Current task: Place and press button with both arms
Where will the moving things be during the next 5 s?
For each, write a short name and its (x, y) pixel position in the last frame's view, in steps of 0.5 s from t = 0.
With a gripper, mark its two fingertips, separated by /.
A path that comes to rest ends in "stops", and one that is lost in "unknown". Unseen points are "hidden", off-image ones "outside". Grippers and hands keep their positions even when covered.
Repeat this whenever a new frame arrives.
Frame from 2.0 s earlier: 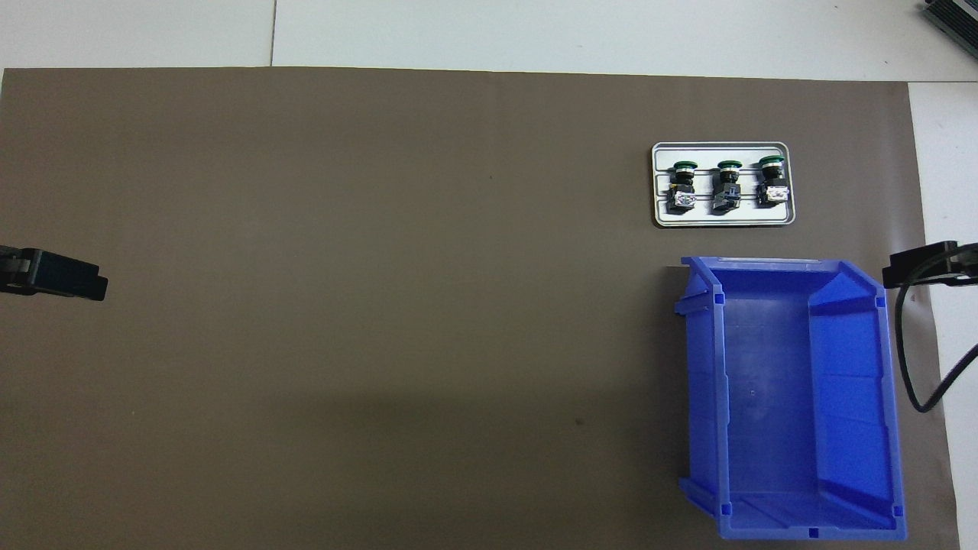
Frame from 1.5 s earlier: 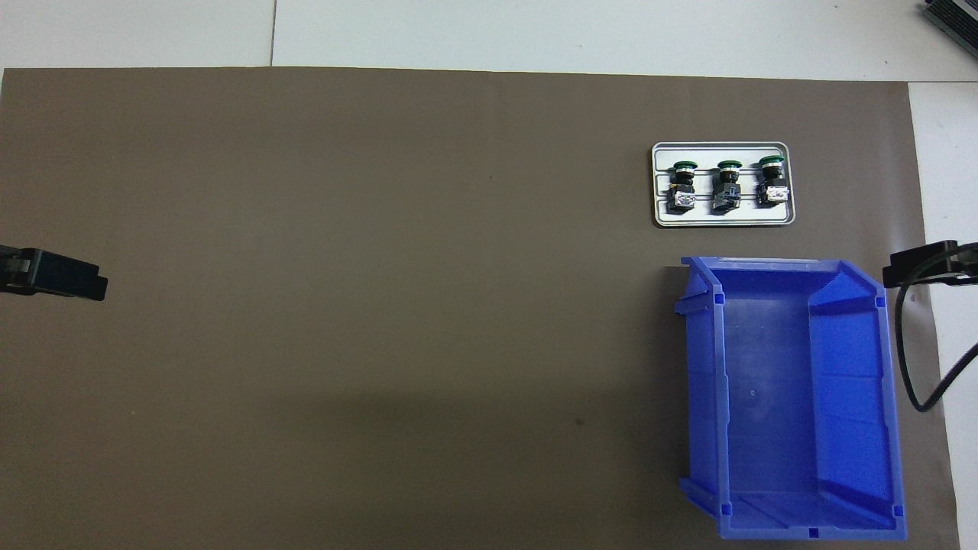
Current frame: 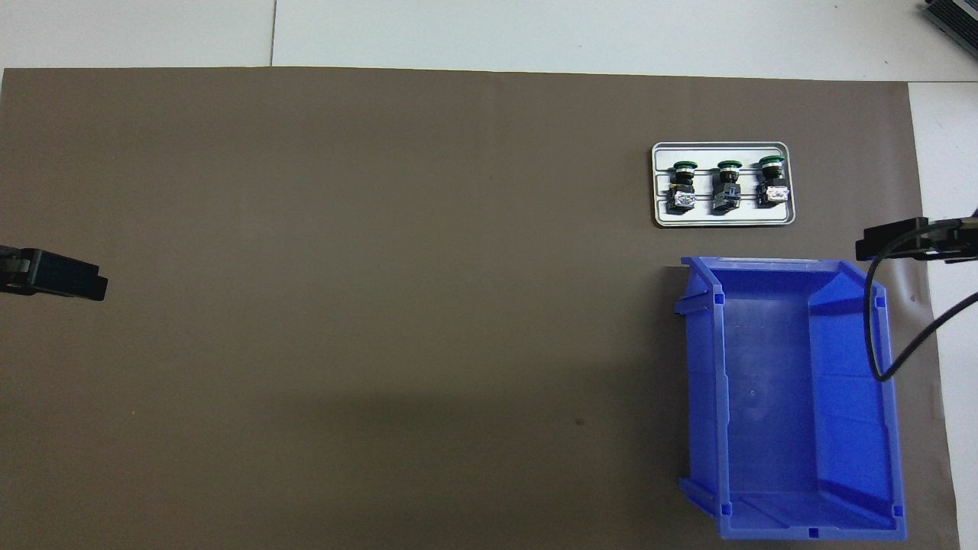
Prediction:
green push button: (727, 186) (727, 186) (727, 186) (727, 186) (727, 186) (727, 186) (729, 178) (726, 145) (677, 137) hidden hidden
robot's right gripper: (947, 253)/(863, 251) (843, 193)/(777, 192) (789, 190)/(733, 191) (761, 195)/(709, 196) (752, 196)/(707, 197) (746, 198)/(707, 199) (736, 192)/(717, 192) (735, 162)/(716, 156) (627, 176)/(614, 159) (495, 236)/(489, 215) (433, 296)/(430, 277)

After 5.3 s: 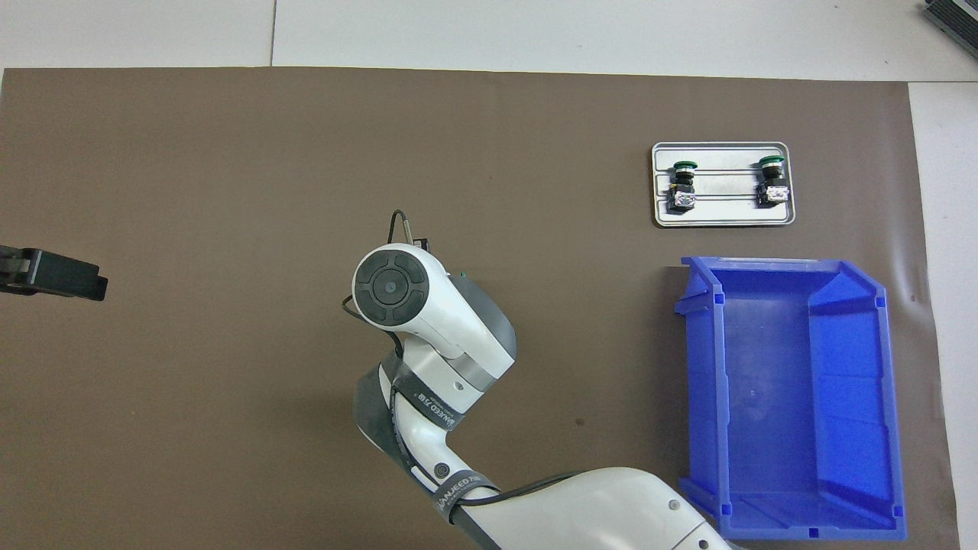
robot's left gripper: (92, 284)/outside (92, 284)/outside (92, 280)/outside (105, 283)/(13, 260) (192, 286)/(118, 238) (299, 306)/(255, 241) (388, 317)/(371, 257) (442, 329)/(430, 273) (466, 332)/(455, 281) (463, 333)/(454, 287) (459, 318)/(455, 297)
robot's right gripper: (432, 301)/(430, 282) (431, 320)/(429, 301) (431, 322)/(429, 303) (430, 334)/(424, 286) (474, 289)/(444, 231) (604, 221)/(554, 176) (769, 195)/(700, 165) (904, 214)/(820, 195) outside/(892, 250) (974, 269)/(885, 263) (973, 273)/(885, 267)

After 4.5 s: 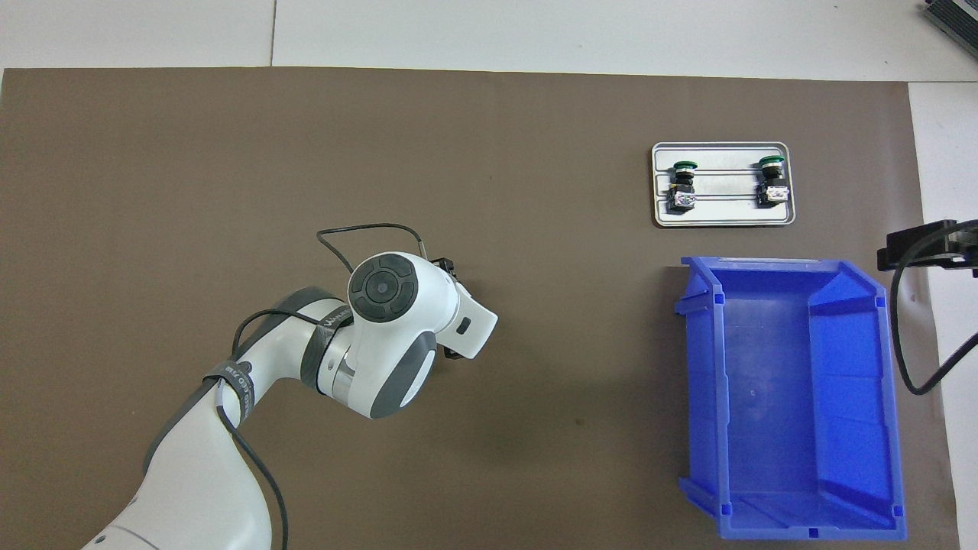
green push button: hidden hidden hidden hidden (362, 249) (346, 245) (324, 260) (333, 274) (359, 284) (384, 294) (385, 313)
robot's left gripper: (463, 334)/(454, 287) (459, 319)/(455, 297) (451, 294)/(445, 271) (421, 284)/(412, 262) (380, 261)/(372, 239) (344, 251)/(335, 230) (328, 265)/(320, 244) (340, 277)/(330, 255) (385, 279)/(373, 257) (397, 299)/(386, 278) (394, 315)/(383, 295)

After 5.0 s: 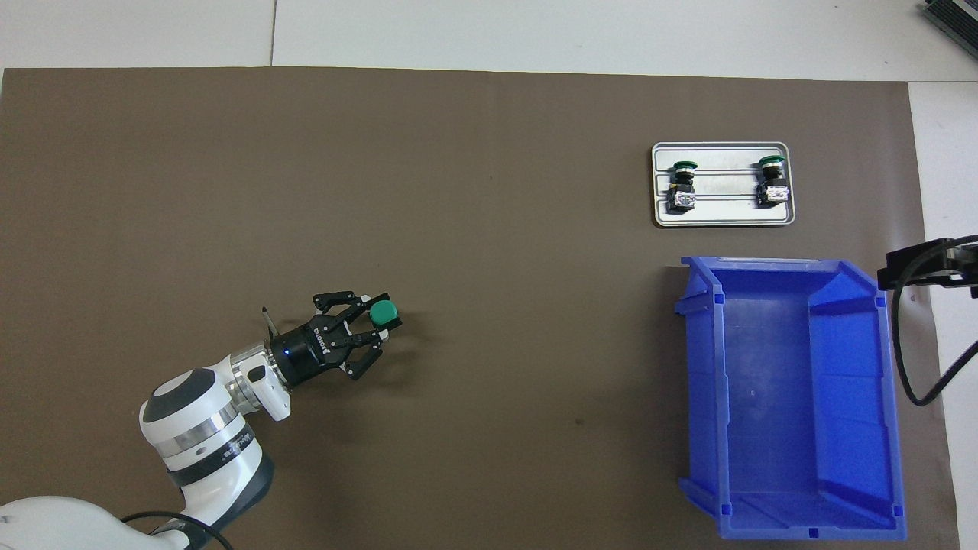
robot's left gripper: (394, 315)/(383, 295) (391, 315)/(380, 295) (390, 326)/(376, 300) (386, 327)/(368, 291) (355, 321)/(339, 283) (319, 315)/(303, 276) (306, 304)/(289, 267) (317, 306)/(294, 262) (341, 306)/(323, 271) (353, 299)/(353, 299) (363, 317)/(363, 316)

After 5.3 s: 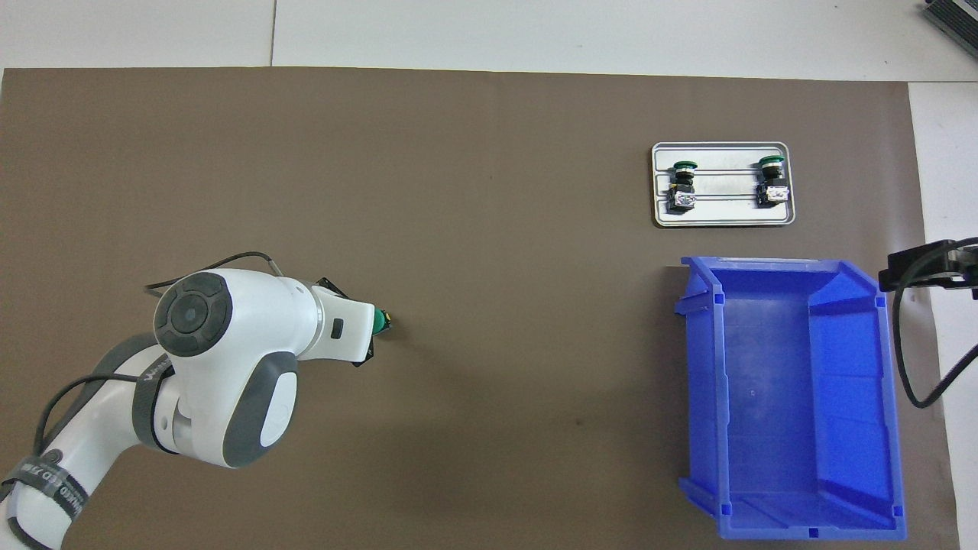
robot's left gripper: (366, 318)/(366, 318) (368, 316)/(368, 315) (368, 315)/(368, 315) (365, 308)/(365, 308) (306, 301)/(304, 300) (210, 293)/(163, 273) (136, 260)/(69, 237) (105, 226)/(26, 199) (80, 225)/outside (70, 255)/outside (80, 263)/outside
robot's right gripper: (974, 289)/(887, 282) (974, 289)/(887, 282) (975, 289)/(888, 282) outside/(891, 274) (966, 274)/(878, 269) (798, 256)/(716, 255) (594, 252)/(523, 245) (461, 265)/(396, 263) (400, 288)/(341, 295) (400, 299)/(344, 312) (400, 312)/(346, 325)

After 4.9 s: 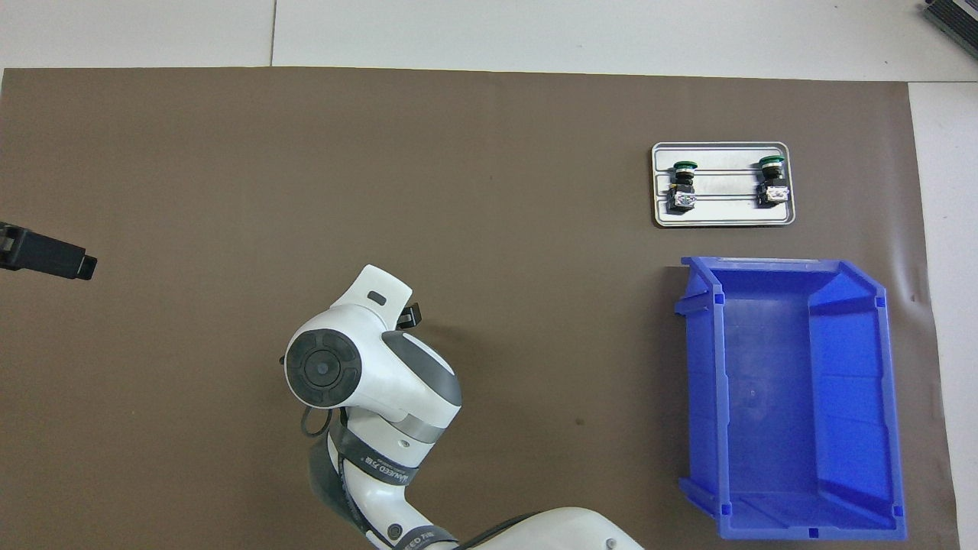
green push button: hidden hidden hidden hidden hidden hidden hidden (642, 200) (743, 252) (784, 278) (783, 282)
robot's left gripper: (79, 263)/outside (66, 261)/outside (61, 259)/outside (65, 266)/outside (71, 280)/outside stops
robot's right gripper: (401, 312)/(346, 325) (399, 310)/(345, 325) (395, 313)/(355, 324) (392, 312)/(360, 321) (387, 311)/(364, 318) (397, 283)/(372, 289) (512, 211)/(482, 214) (691, 182)/(660, 187) (790, 232)/(761, 239) (813, 277)/(787, 284) (793, 274)/(769, 279)

